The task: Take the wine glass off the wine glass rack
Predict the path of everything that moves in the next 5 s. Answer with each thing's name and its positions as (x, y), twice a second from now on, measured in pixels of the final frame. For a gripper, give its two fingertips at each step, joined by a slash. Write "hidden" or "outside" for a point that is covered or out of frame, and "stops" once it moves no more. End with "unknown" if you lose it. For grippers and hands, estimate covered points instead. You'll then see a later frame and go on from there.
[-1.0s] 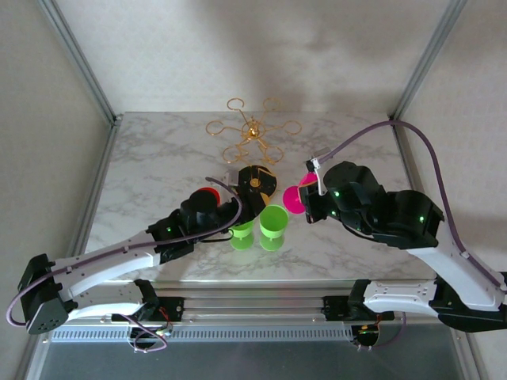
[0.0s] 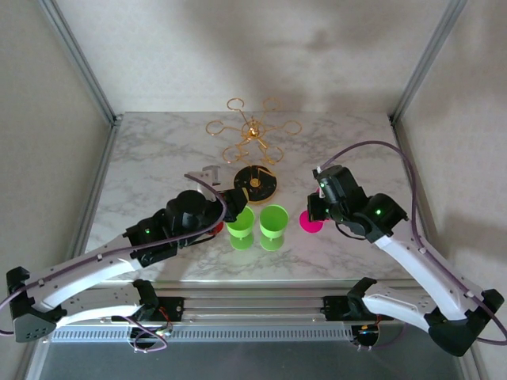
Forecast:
pink plastic wine glass: (318, 209) (312, 209) (306, 210) (300, 210) stops
robot's left gripper: (242, 190)/(246, 190) (234, 189)/(240, 188) (231, 187)/(238, 186) (230, 186)/(237, 186) (230, 187)/(237, 187) (230, 188)/(237, 187) (230, 188)/(237, 187) (220, 185)/(228, 184) (162, 169)/(175, 163) (133, 174)/(148, 164) (117, 182)/(140, 169)
robot's right gripper: (312, 201)/(312, 201) (304, 203)/(304, 203) (297, 203)/(297, 203) (294, 203)/(294, 203) (290, 203)/(296, 203) (290, 204)/(298, 203) (290, 197)/(301, 196) (301, 195)/(315, 194) (327, 192)/(344, 194) (336, 186)/(363, 193) (343, 186)/(370, 195)

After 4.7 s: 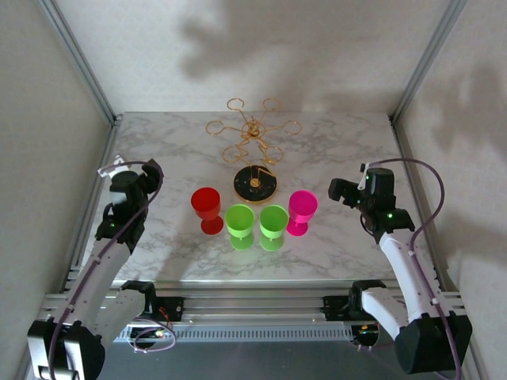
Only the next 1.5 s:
robot's left gripper: (127, 176)/(148, 162) (120, 188)/(142, 175) (127, 185)/(150, 175) (132, 185)/(156, 178)
robot's right gripper: (336, 185)/(364, 192) (345, 184)/(371, 193) (343, 184)/(368, 191) (334, 178)/(359, 181)

